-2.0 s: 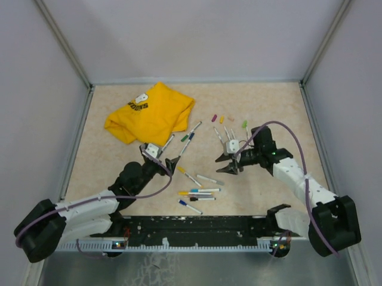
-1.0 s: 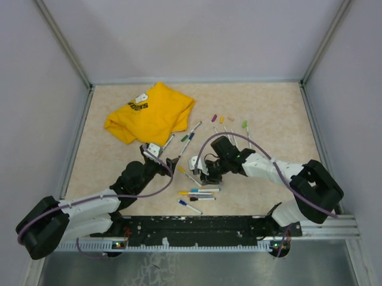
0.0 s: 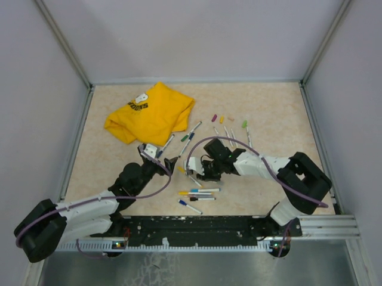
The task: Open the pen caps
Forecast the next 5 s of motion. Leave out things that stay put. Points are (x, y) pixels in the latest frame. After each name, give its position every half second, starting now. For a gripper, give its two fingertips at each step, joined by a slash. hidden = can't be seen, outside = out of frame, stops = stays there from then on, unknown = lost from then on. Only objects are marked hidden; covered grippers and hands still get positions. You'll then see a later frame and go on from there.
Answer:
white marker body with grey tip: (208, 179) (209, 174) (210, 170) (210, 170) (210, 170) (210, 170) (211, 171) (213, 172) (213, 170) (208, 161) (205, 155)
grey marker cap: (220, 183) (222, 176) (223, 172) (223, 172) (223, 172) (223, 172) (223, 172) hidden hidden hidden hidden
robot's right gripper: (205, 180)/(204, 177) (211, 167)/(211, 167) (216, 163)/(216, 163) (215, 164)/(215, 163) (216, 164)/(216, 162) (217, 170)/(217, 165) (213, 170)/(213, 167) (212, 171)/(212, 169) (219, 172)/(218, 171) (215, 163)/(211, 157) (220, 166)/(219, 162)

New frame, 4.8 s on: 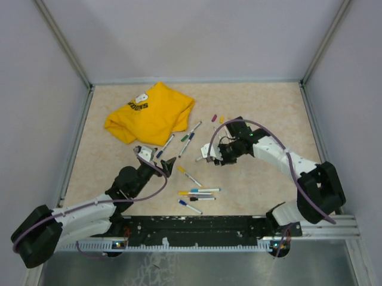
robot's left gripper: (158, 148)/(175, 157) (172, 147)/(187, 156) (184, 144)/(198, 154) (193, 142)/(204, 152) (196, 146)/(205, 154) (196, 147)/(206, 156) (196, 146)/(206, 156) (199, 146)/(207, 155) (200, 153)/(205, 159) (200, 155)/(205, 160) (200, 157)/(203, 161)
robot's right gripper: (217, 164)/(216, 160) (223, 153)/(224, 149) (223, 153)/(224, 149) (226, 145)/(228, 141) (230, 143)/(231, 140) (231, 142)/(233, 139) stops

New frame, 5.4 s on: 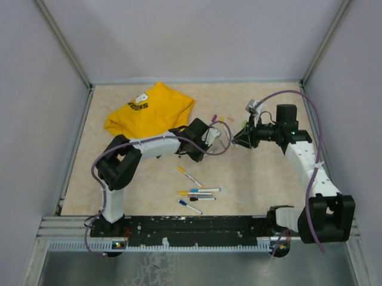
white marker body with grey tip: (205, 155) (205, 155) (207, 154) (213, 151) (215, 150) (219, 145) (222, 142) (223, 142) (221, 146) (220, 149) (218, 152)
grey marker cap: (215, 149) (213, 147) (214, 144) (217, 140) (218, 138) (223, 133) (226, 129) (226, 129) (223, 132) (220, 136) (217, 139)
robot's left gripper: (201, 160)/(201, 160) (198, 164)/(198, 164) (206, 159)/(206, 159) (212, 155)/(212, 155) (213, 154)/(216, 155) (207, 127)/(221, 131) (207, 111)/(222, 112) (198, 116)/(214, 122) (183, 139)/(193, 147) (185, 140)/(192, 148) (205, 133)/(208, 138)
robot's right gripper: (232, 140)/(234, 137) (227, 144)/(229, 142) (220, 144)/(224, 143) (214, 146)/(219, 146) (213, 147)/(213, 147) (220, 140)/(220, 140) (221, 140)/(221, 140) (221, 140)/(221, 140) (219, 145)/(219, 144) (218, 148)/(218, 148) (215, 151)/(215, 151)

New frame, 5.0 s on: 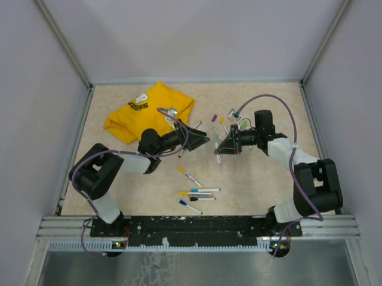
white marker body with grey tip: (218, 153) (217, 153) (216, 152) (215, 150) (215, 148) (215, 145) stops
grey marker cap: (217, 139) (216, 140) (212, 128) (207, 112) (201, 113) (204, 125) (207, 124) stops
robot's left gripper: (206, 134)/(209, 138) (215, 136)/(217, 139) (217, 136)/(217, 137) (201, 103)/(201, 103) (198, 116)/(199, 116) (204, 125)/(205, 124) (205, 126)/(207, 125) (203, 125)/(208, 123) (199, 127)/(204, 125) (186, 133)/(191, 133) (171, 144)/(184, 147)
robot's right gripper: (214, 151)/(214, 151) (213, 152)/(213, 152) (213, 152)/(213, 151) (211, 151)/(211, 151) (213, 148)/(213, 148) (215, 145)/(215, 144) (214, 144)/(215, 144) (214, 143)/(216, 143) (214, 143)/(217, 142) (214, 142)/(217, 140) (213, 138)/(215, 135)

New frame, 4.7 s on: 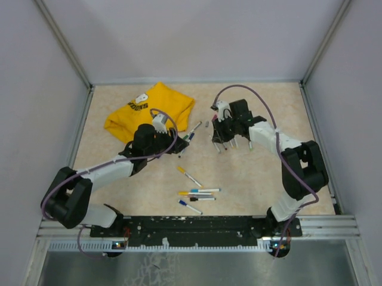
robot's left gripper: (181, 142)/(188, 143) (168, 146)/(182, 150) (173, 132)/(186, 134) (180, 116)/(195, 115) (181, 116)/(195, 113) (184, 116)/(199, 113) (179, 111)/(193, 104) (167, 124)/(187, 123) (180, 104)/(198, 100) (182, 107)/(201, 109) (173, 122)/(191, 131)
robot's right gripper: (213, 140)/(216, 139) (215, 136)/(217, 134) (223, 133)/(225, 130) (228, 131)/(230, 129) stops

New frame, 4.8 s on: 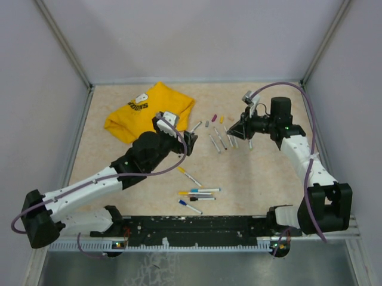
white marker with dark green cap: (192, 131) (192, 131) (192, 131) (192, 131) (192, 131) (192, 131) (190, 128) (195, 136) (210, 157) (215, 164) (215, 166)
robot's left gripper: (176, 125)/(196, 134) (180, 119)/(190, 124) (186, 125)/(189, 127) (183, 132)/(187, 134) (183, 135)/(186, 138) (183, 137)/(185, 138) (181, 138)/(181, 138) (185, 143)/(185, 143) (200, 163)/(200, 163) (207, 168)/(207, 168) (206, 170)/(206, 170)
robot's right gripper: (227, 132)/(229, 129) (227, 132)/(229, 129) (227, 133)/(228, 130) (227, 133)/(228, 130) (227, 133)/(228, 130) (227, 133)/(228, 130) (227, 133)/(228, 130) (226, 140)/(227, 136) (221, 162)/(220, 152) (221, 164)/(218, 158) (220, 163)/(219, 161)

